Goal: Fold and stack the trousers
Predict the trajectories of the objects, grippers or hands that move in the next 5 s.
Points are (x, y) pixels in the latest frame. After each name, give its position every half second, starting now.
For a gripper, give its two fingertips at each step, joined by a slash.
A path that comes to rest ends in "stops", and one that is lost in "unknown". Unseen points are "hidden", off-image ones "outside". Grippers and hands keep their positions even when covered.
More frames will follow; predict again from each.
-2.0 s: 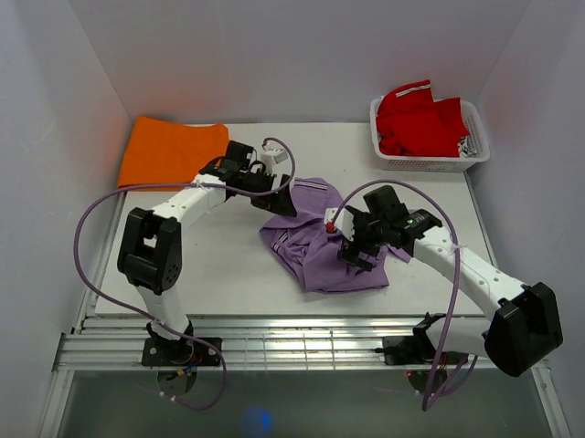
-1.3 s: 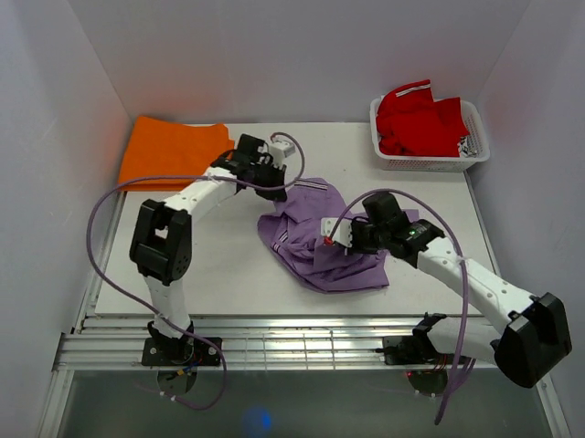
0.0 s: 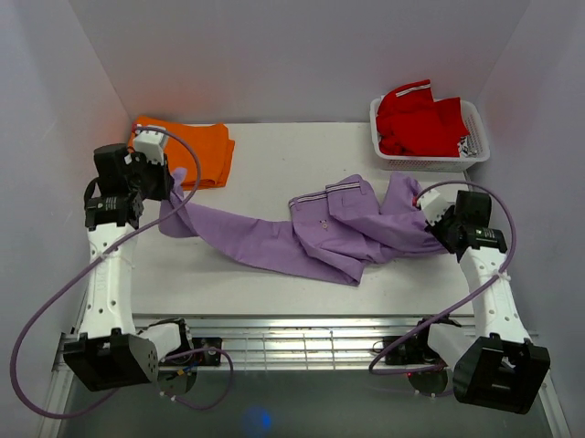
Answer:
purple trousers: (320, 232) (326, 236) (328, 238) (327, 238) (327, 237) (322, 238) (310, 239) (304, 238) (311, 188) (309, 156) (306, 137)
robot's left gripper: (169, 179)/(173, 179) (246, 180)/(261, 185) (285, 209)/(297, 206) (295, 210)/(301, 208) (302, 201)/(302, 201) (314, 181)/(314, 181) (323, 178)/(323, 178) (325, 176)/(326, 174) (228, 132)/(239, 133) (301, 202)/(310, 229) (342, 182)/(349, 197)
robot's right gripper: (450, 237)/(451, 236) (413, 207)/(438, 188) (346, 205)/(366, 191) (329, 212)/(350, 200) (336, 196)/(336, 196) (319, 196)/(323, 193) (304, 202)/(320, 195) (315, 196)/(317, 196) (333, 106)/(335, 105) (296, 40)/(299, 38) (263, 44)/(267, 42)

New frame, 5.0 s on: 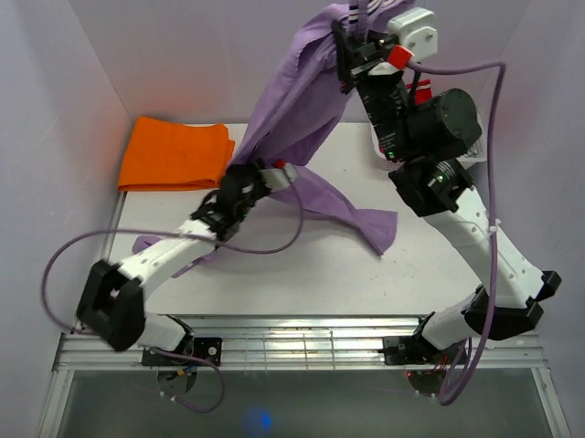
purple trousers: (306, 137) (281, 128) (315, 226) (315, 230) (320, 228) (313, 233) (305, 231) (297, 224) stops
robot's left gripper: (251, 165)/(260, 175) (127, 167)/(141, 174) (161, 225)/(170, 237) (170, 232)/(183, 251) (169, 231)/(181, 246) (155, 246)/(155, 246) (129, 213)/(129, 213) (160, 128)/(164, 130) (164, 227)/(180, 233) (176, 243)/(183, 245) (119, 235)/(119, 235)
robot's right gripper: (337, 17)/(342, 15) (383, 36)/(388, 35) (407, 204)/(410, 202) (408, 237)/(436, 214) (379, 247)/(386, 215) (360, 226)/(364, 198) (337, 210)/(341, 186) (370, 208)/(374, 187) (394, 238)/(395, 214) (406, 239)/(408, 219) (426, 237)/(429, 222)

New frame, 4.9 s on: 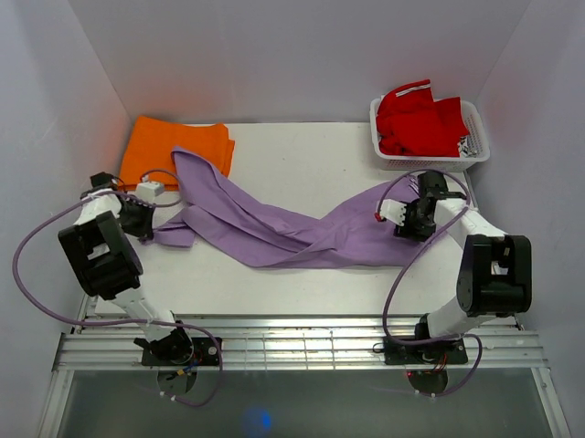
purple trousers: (306, 226) (293, 227) (290, 227) (288, 226) (288, 226) (288, 226) (288, 226) (288, 227) (289, 226) (292, 222) (306, 236)
robot's left gripper: (151, 237)/(151, 237) (101, 238)/(101, 238) (118, 245)/(118, 245) (119, 247)/(119, 247) (120, 247)/(120, 247) (120, 247)/(120, 247) (121, 247)/(121, 247) (124, 249)/(124, 249) (125, 250)/(125, 250) (122, 251)/(122, 251) (116, 255)/(116, 255)
robot's right gripper: (418, 238)/(420, 222) (423, 212)/(429, 191) (396, 176)/(406, 161) (393, 195)/(404, 186) (390, 187)/(402, 181) (393, 178)/(394, 178) (404, 180)/(417, 172) (390, 189)/(403, 183) (387, 187)/(387, 187) (422, 175)/(422, 174) (456, 265)/(456, 265)

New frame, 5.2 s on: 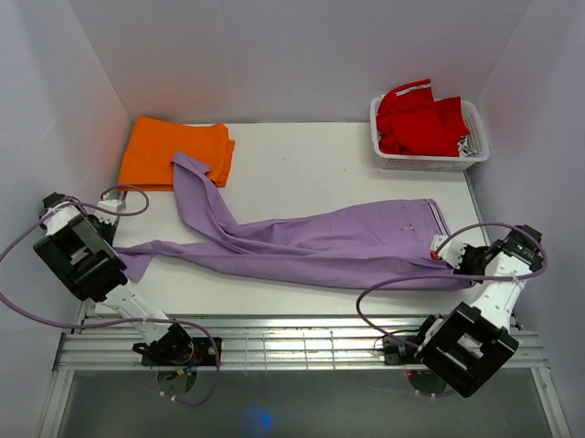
purple trousers: (311, 242) (322, 251) (322, 251) (324, 239) (324, 234) stops
robot's left gripper: (112, 256)/(112, 256) (104, 263)/(104, 263) (91, 213)/(114, 225) (163, 183)/(180, 194) (140, 206)/(158, 213) (106, 248)/(123, 258) (141, 265)/(147, 271) (117, 206)/(117, 206) (107, 243)/(121, 266) (118, 231)/(134, 249) (135, 243)/(140, 247)
robot's right gripper: (465, 268)/(465, 268) (477, 285)/(492, 258) (477, 232)/(492, 202) (416, 241)/(425, 221) (421, 207)/(436, 190) (431, 204)/(446, 176) (431, 276)/(432, 254) (442, 255)/(442, 255) (453, 259)/(453, 259) (453, 259)/(453, 259) (454, 254)/(454, 253)

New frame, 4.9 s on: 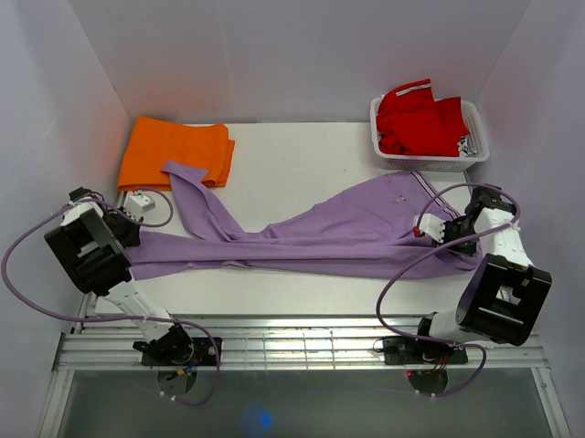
purple trousers: (323, 233) (318, 230) (318, 231) (318, 231) (318, 231) (313, 225) (323, 240) (324, 242) (324, 242) (324, 241) (320, 234)
robot's left gripper: (139, 243)/(139, 243) (97, 200)/(97, 200) (103, 209)/(124, 228) (131, 204)/(142, 222) (152, 219)/(155, 226) (131, 191)/(131, 191) (117, 279)/(128, 285) (73, 254)/(99, 269) (108, 243)/(124, 261) (130, 265)/(138, 274) (106, 204)/(106, 204)
robot's right gripper: (454, 253)/(454, 253) (456, 242)/(456, 241) (452, 259)/(452, 259) (453, 251)/(453, 251) (454, 253)/(454, 253) (452, 246)/(452, 246) (445, 292)/(444, 264) (455, 246)/(459, 213) (452, 252)/(459, 228) (452, 262)/(460, 244) (454, 271)/(458, 260)

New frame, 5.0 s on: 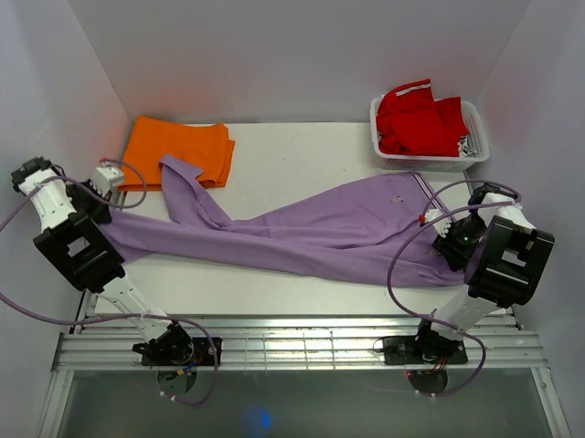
purple trousers: (320, 234) (322, 233) (321, 235) (320, 237) (317, 237) (316, 238) (316, 239) (311, 246) (311, 250) stops
robot's left gripper: (111, 220)/(111, 220) (133, 283)/(133, 283) (94, 281)/(101, 290) (84, 248)/(99, 266) (153, 280)/(164, 295) (139, 281)/(150, 295) (129, 269)/(141, 290) (118, 242)/(134, 256) (130, 193)/(149, 203) (155, 164)/(169, 184) (169, 159)/(177, 182)
robot's right gripper: (453, 270)/(458, 259) (458, 269)/(461, 262) (459, 254)/(461, 248) (442, 277)/(444, 272) (454, 265)/(457, 260) (462, 261)/(465, 256) (460, 245)/(467, 233) (460, 291)/(461, 287) (457, 248)/(466, 221) (416, 203)/(427, 184) (425, 209)/(435, 196)

